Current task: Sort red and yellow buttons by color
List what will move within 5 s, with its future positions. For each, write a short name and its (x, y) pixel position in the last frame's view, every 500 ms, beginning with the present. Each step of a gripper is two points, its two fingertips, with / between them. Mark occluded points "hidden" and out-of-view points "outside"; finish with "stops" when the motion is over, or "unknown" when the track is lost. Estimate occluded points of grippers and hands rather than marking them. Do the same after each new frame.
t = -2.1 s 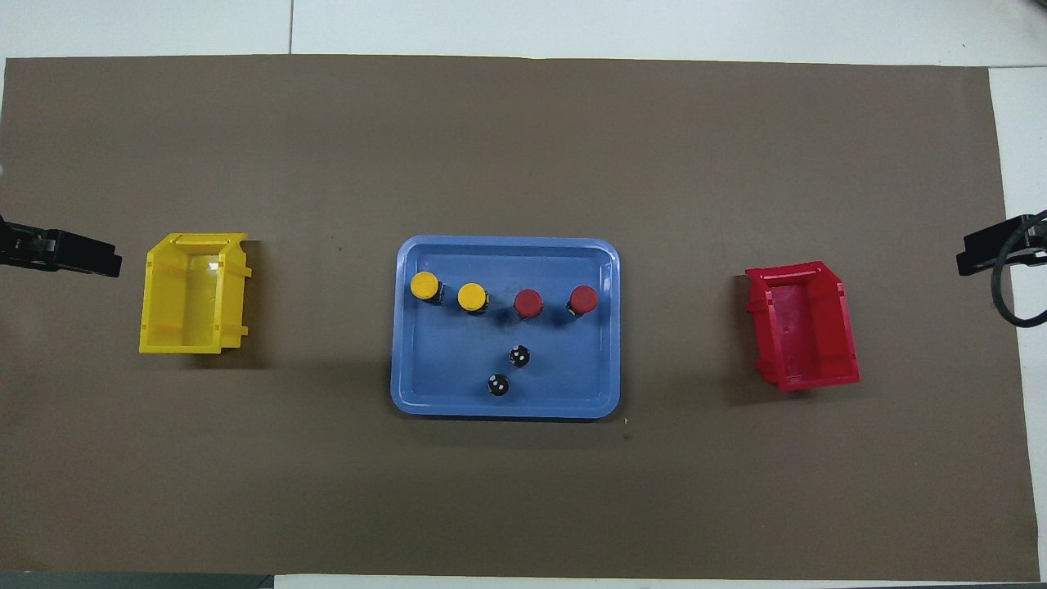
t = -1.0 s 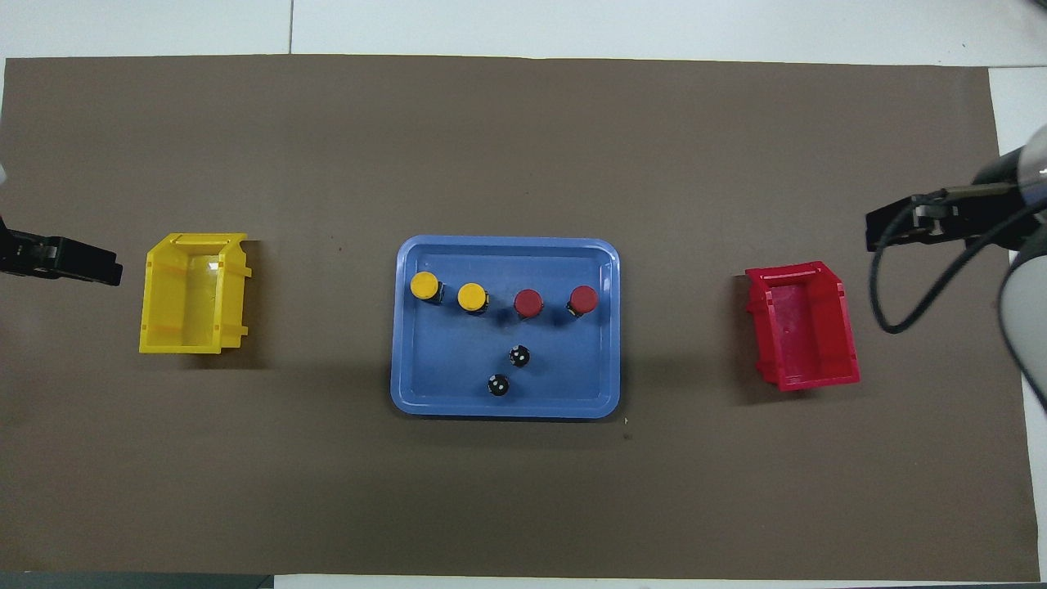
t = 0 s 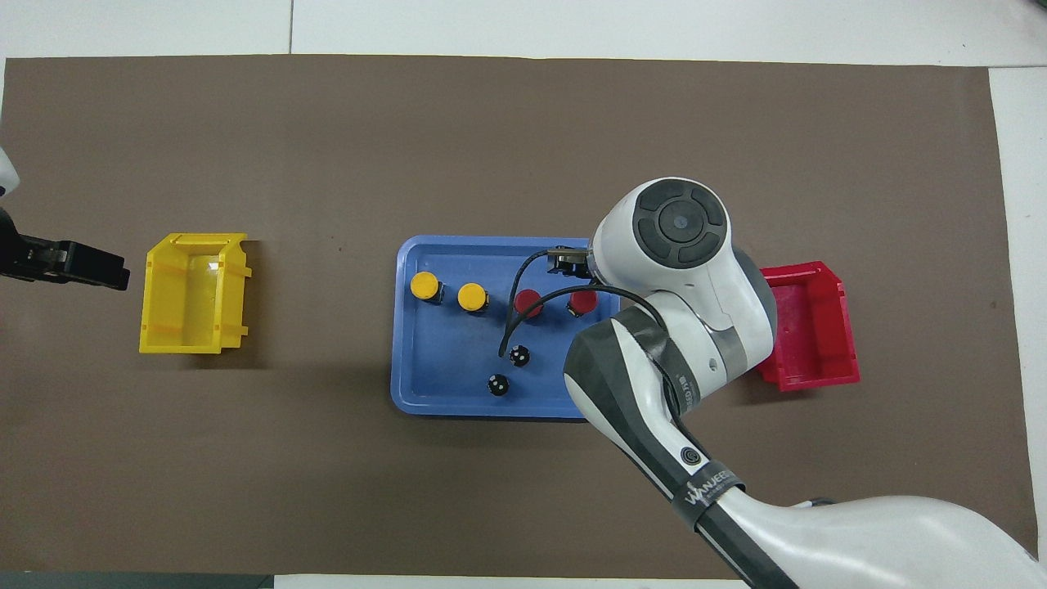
yellow button: (425, 286) (425, 286) (425, 286) (425, 286) (425, 286) (425, 286) (425, 286) (417, 283) (338, 267) (183, 262) (168, 294)
robot's left gripper: (113, 276)/(25, 269) (109, 278)/(22, 273) (103, 281)/(16, 276) (135, 258)/(50, 253) (379, 244)/(320, 252) (436, 259)/(391, 266) (439, 273)/(395, 279) (432, 274)/(406, 278) (325, 243)/(294, 247) (167, 248)/(136, 252) (166, 282)/(138, 287)
robot's right gripper: (629, 275)/(567, 268) (605, 294)/(553, 291) (601, 297)/(555, 295) (593, 299)/(567, 297) (716, 259)/(684, 259) (854, 316)/(824, 320) (827, 330)/(800, 333) (815, 340)/(788, 343) (817, 341)/(785, 345) (824, 327)/(790, 332) (669, 270)/(625, 268)

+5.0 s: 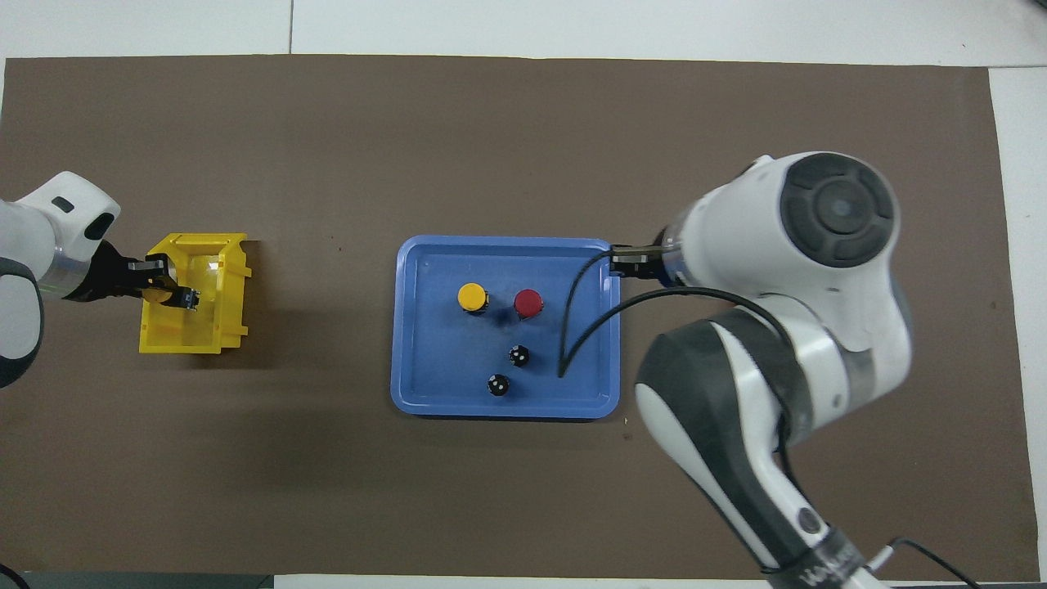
red button: (528, 304) (528, 304) (528, 304) hidden hidden (709, 256) (820, 284) (810, 297) (802, 303) stops
yellow button: (168, 294) (186, 314) (186, 311) (186, 311) (186, 311) (186, 311) hidden (186, 311) (186, 311) (186, 311) hidden
yellow button: (473, 298) (473, 298) (473, 298) (473, 298) (473, 298) (473, 298) (473, 298) (473, 298) (474, 298) (474, 295) (373, 247)
robot's left gripper: (166, 282)/(138, 287) (186, 299)/(157, 305) (161, 279)/(109, 288) (117, 257)/(34, 268) (129, 257)/(43, 255) (398, 241)/(335, 244) (485, 272)/(427, 277) (490, 278)/(436, 282) (495, 285)/(442, 289) (479, 285)/(453, 290) (369, 228)/(339, 236)
robot's right gripper: (669, 270)/(625, 268) (562, 264)/(516, 262) (549, 287)/(505, 287) (545, 303)/(503, 304) (545, 293)/(518, 292) (761, 255)/(729, 256) (834, 285)/(805, 288) (825, 296)/(797, 298) (805, 303)/(779, 305) stops

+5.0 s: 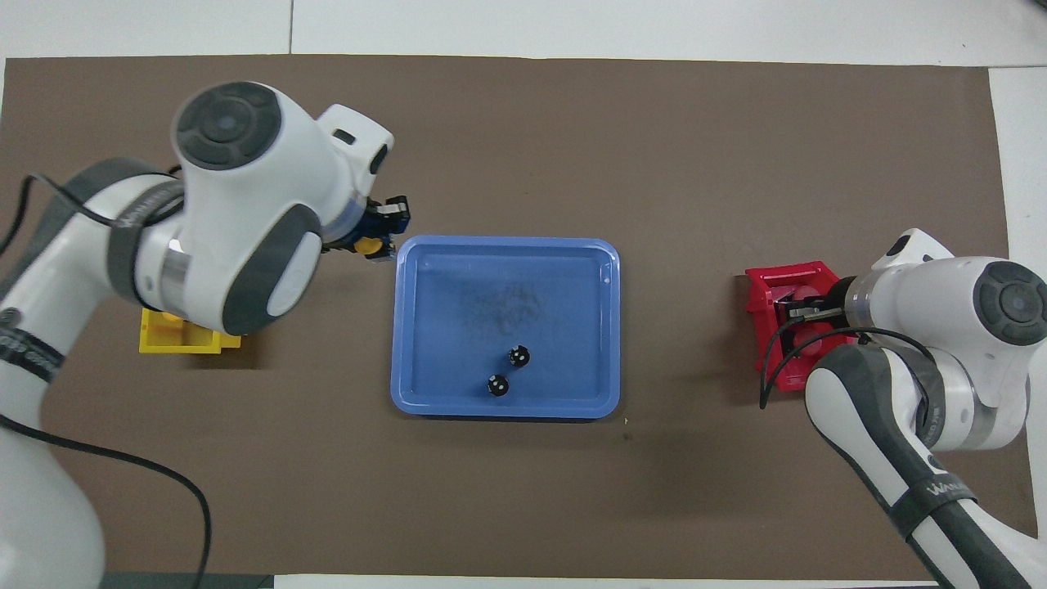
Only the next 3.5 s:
yellow button: (373, 247) (189, 221) (155, 233) (178, 257) (191, 260) stops
robot's left gripper: (369, 228)/(339, 236) (184, 205)/(152, 207) (154, 222)/(124, 222) (180, 248)/(152, 248) (197, 251)/(168, 251) (191, 240)/(137, 239) (147, 224)/(73, 221) (79, 242)/outside
robot's right gripper: (813, 305)/(782, 309) (825, 297)/(790, 304) (898, 276)/(846, 286) (1042, 267)/(951, 282) outside/(957, 282) stops

